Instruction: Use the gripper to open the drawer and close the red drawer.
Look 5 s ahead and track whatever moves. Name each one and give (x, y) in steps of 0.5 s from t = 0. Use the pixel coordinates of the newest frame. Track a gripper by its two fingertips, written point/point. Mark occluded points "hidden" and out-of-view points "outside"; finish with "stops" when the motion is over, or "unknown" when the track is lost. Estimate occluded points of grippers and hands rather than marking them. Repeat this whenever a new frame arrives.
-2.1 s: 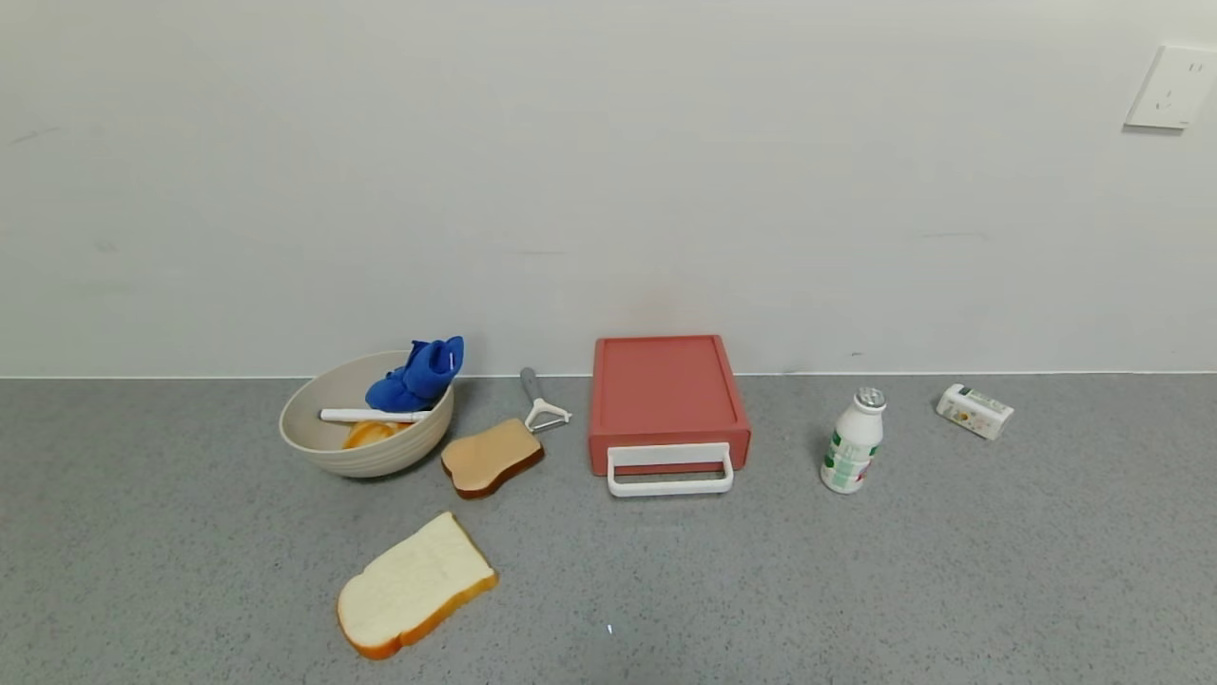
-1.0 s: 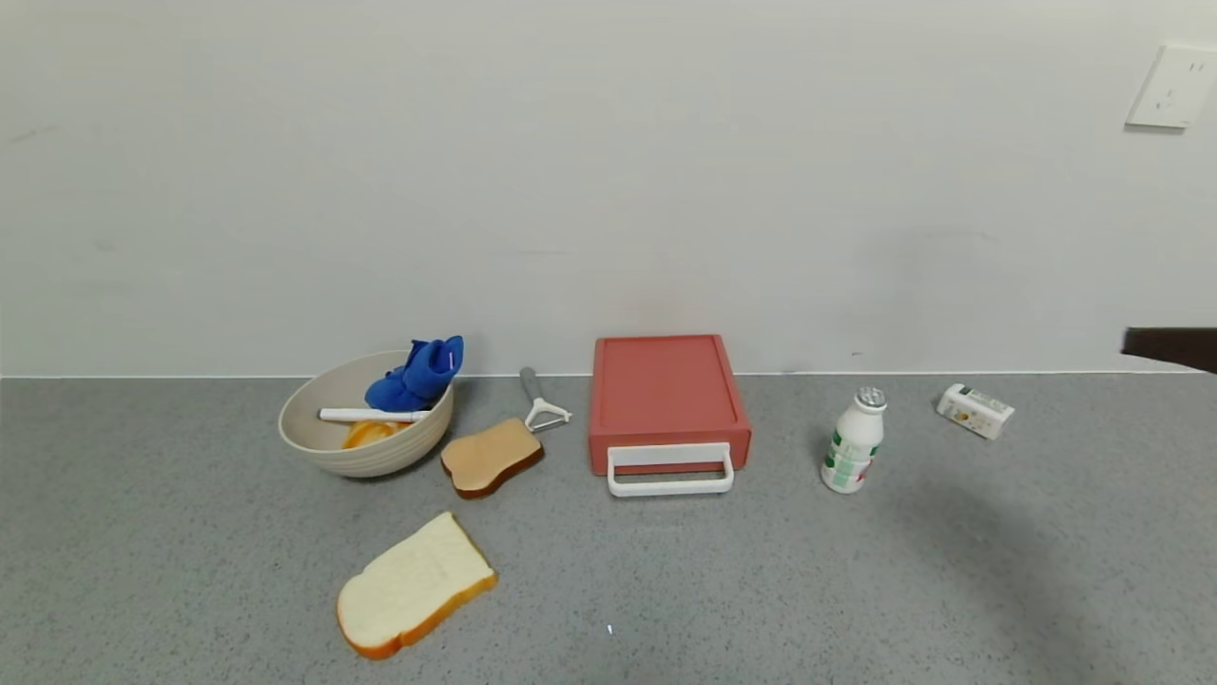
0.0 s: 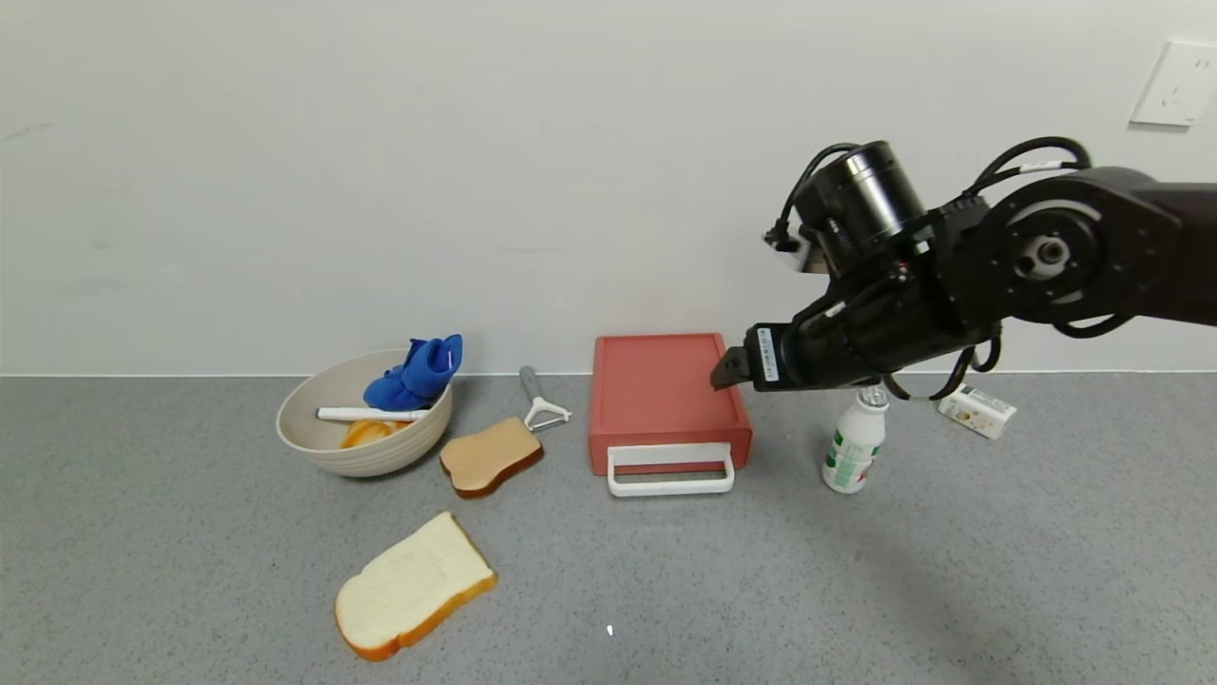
red drawer with white handle: (669, 421) (669, 421) (669, 421) (669, 421) (669, 421) (669, 421) (670, 431) (672, 455) (674, 478) (676, 500) (677, 515)
robot's right gripper: (723, 381)/(812, 378) (651, 429)/(741, 423) (629, 453)/(715, 454) (626, 453)/(707, 455) (629, 465)/(709, 464) (632, 472)/(710, 468) (630, 493)/(709, 486) (633, 528)/(716, 521) (631, 560)/(720, 548) (628, 587)/(721, 577) (630, 612)/(727, 601)

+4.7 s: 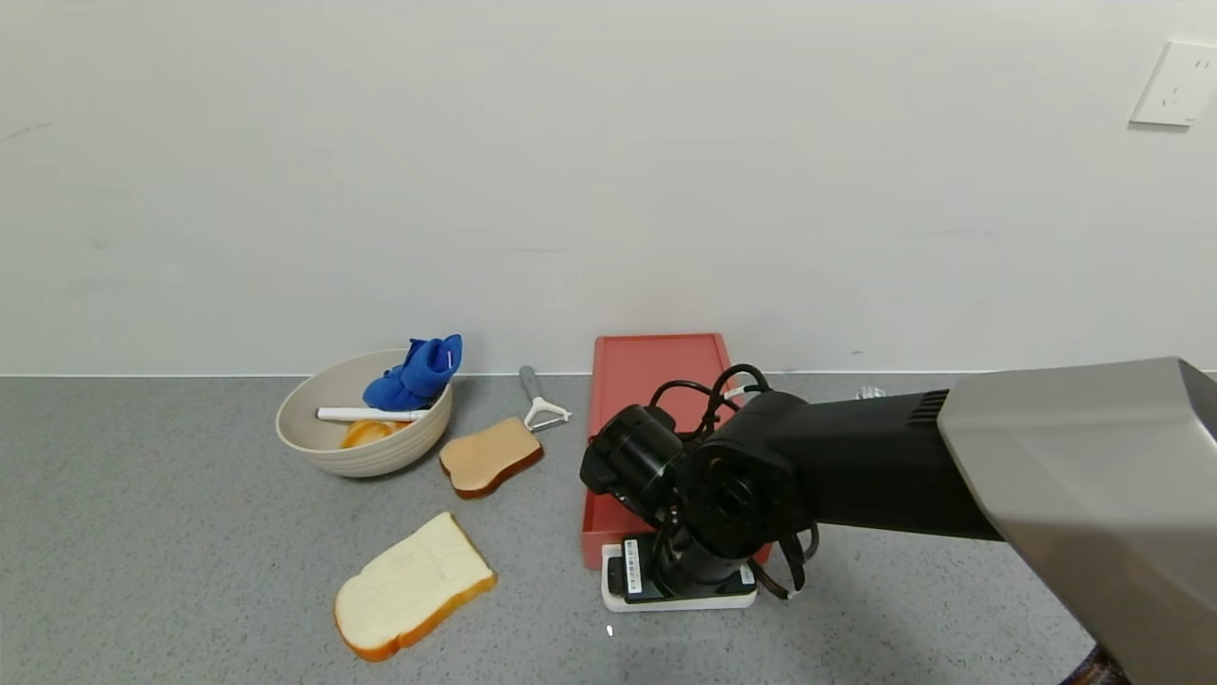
red drawer with white handle: (677, 508) (678, 519) (678, 529) stops
robot's right gripper: (626, 592)/(721, 583) (630, 620)/(728, 609) (625, 633)/(727, 621) (634, 585)/(745, 566) (707, 450)/(796, 442) (819, 381)/(867, 384) (837, 373)/(884, 379) (828, 398)/(883, 401) (762, 473)/(855, 478) (700, 571)/(809, 564) (668, 638)/(779, 622)

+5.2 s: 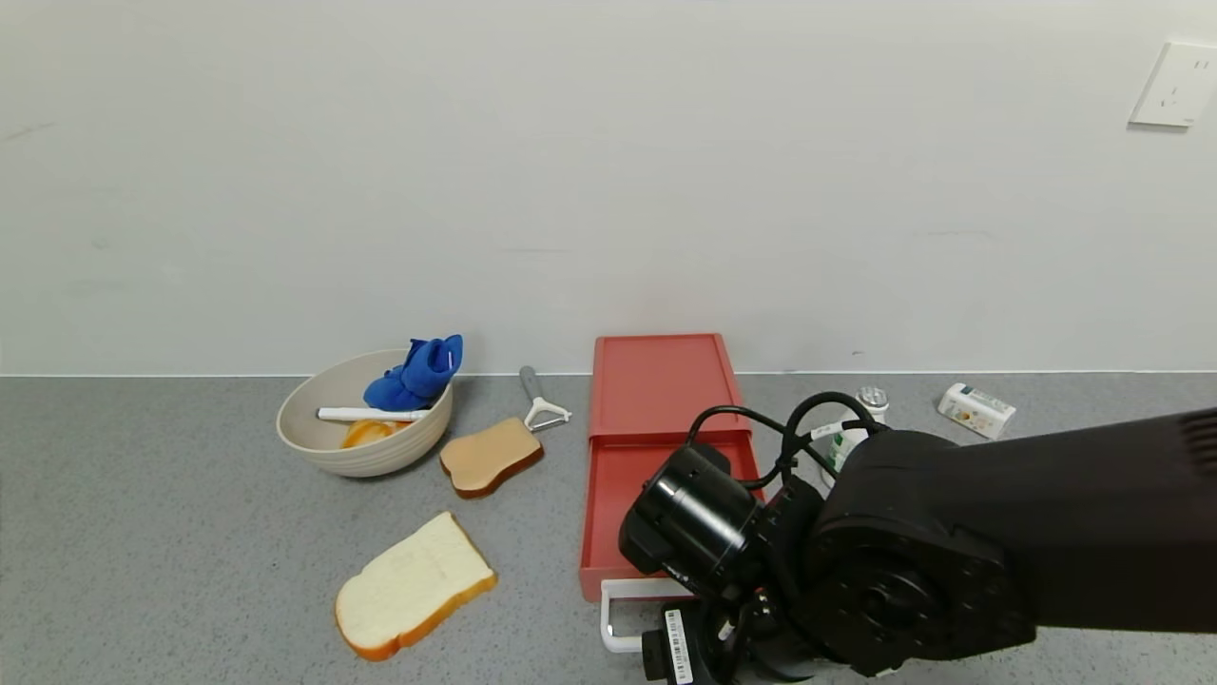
red drawer with white handle: (679, 537) (679, 537) (679, 537) (678, 519) (676, 495) (675, 472) (672, 447) (671, 428) stops
robot's right gripper: (660, 659)/(771, 640) (647, 677)/(756, 658) (640, 673)/(745, 656) (635, 662)/(738, 646) (630, 620)/(729, 605) (634, 577)/(726, 566) (635, 543)/(721, 533) (637, 512)/(719, 503) (632, 500)/(712, 490) (632, 501)/(711, 489) (634, 473)/(720, 448)

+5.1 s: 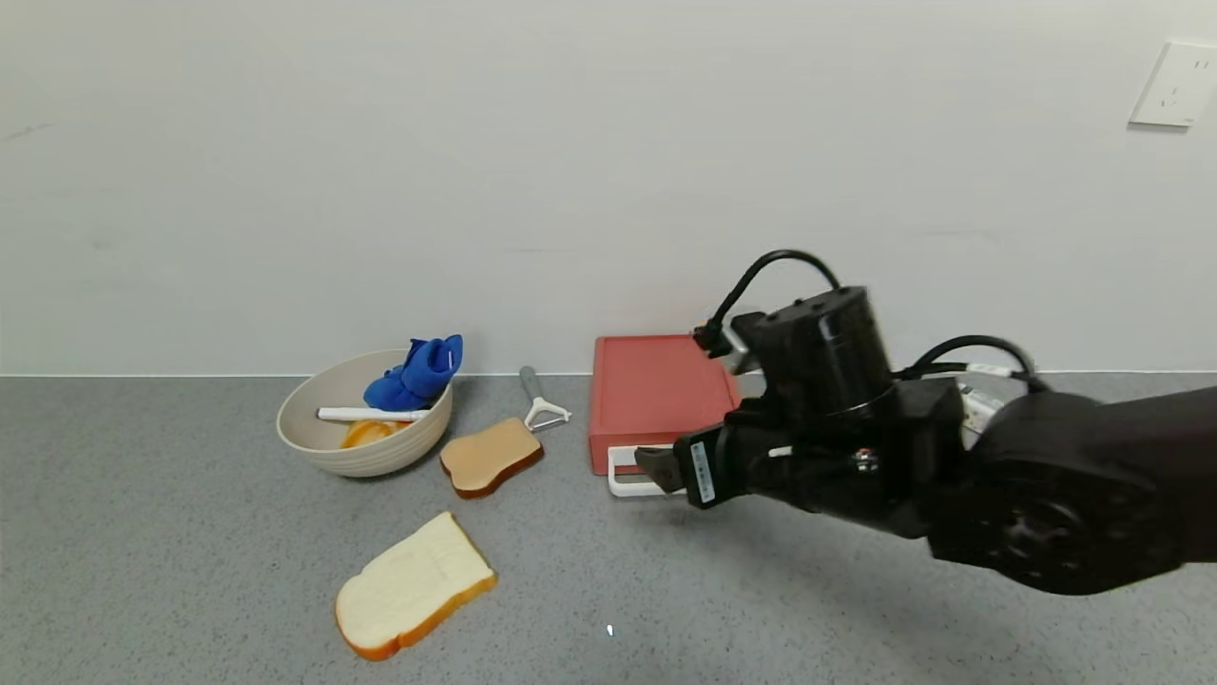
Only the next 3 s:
robot's right gripper: (647, 456)/(734, 424) (804, 386)/(889, 358) (990, 376)/(1085, 353) outside outside outside outside

